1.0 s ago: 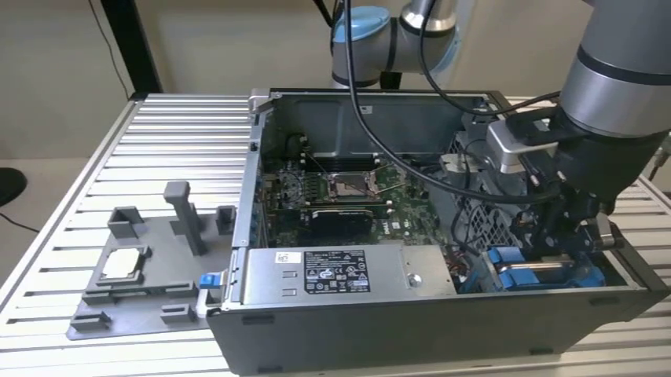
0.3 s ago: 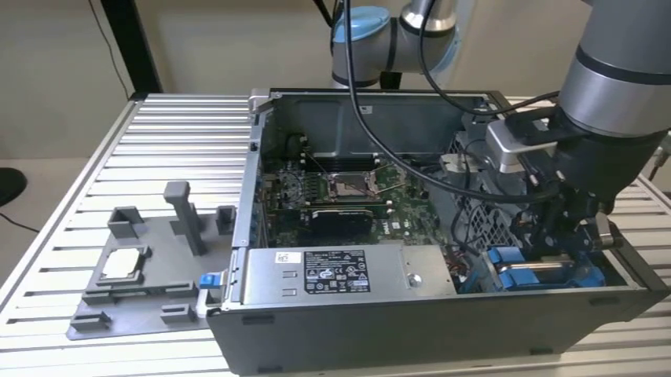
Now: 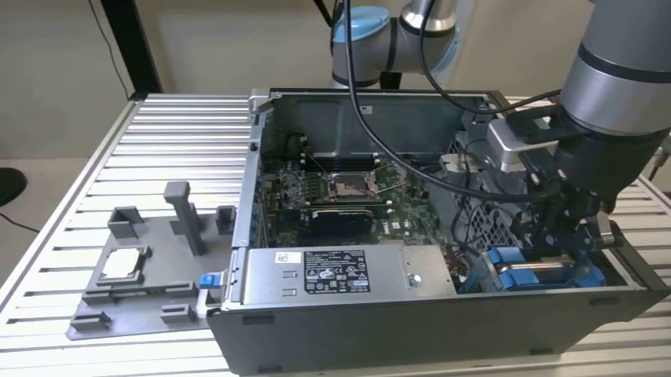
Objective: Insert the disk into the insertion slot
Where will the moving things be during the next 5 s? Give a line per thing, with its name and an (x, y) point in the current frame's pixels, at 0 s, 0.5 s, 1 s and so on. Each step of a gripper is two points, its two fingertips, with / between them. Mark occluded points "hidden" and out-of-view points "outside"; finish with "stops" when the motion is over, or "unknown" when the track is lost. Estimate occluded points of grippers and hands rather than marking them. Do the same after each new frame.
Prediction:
gripper: (544, 242)/(544, 242) (545, 241)/(545, 241) (549, 236)/(549, 236) (553, 234)/(553, 234) (560, 247)/(560, 247) (557, 252)/(557, 252) stops

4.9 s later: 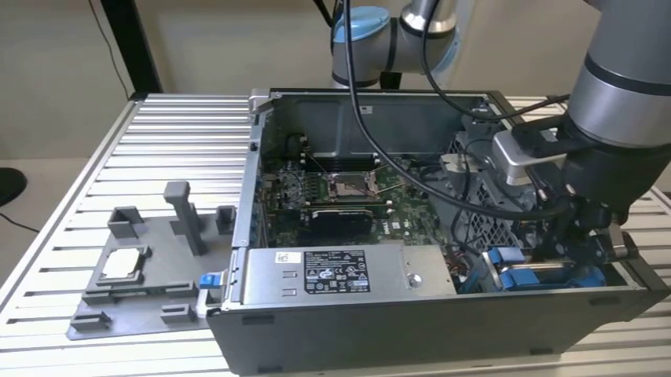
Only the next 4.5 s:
gripper: (555, 250)/(555, 250) (555, 249)/(555, 249) (554, 249)/(554, 249) (558, 243)/(558, 243) (565, 233)/(565, 233) (563, 229)/(563, 229) (563, 222)/(563, 222) stops

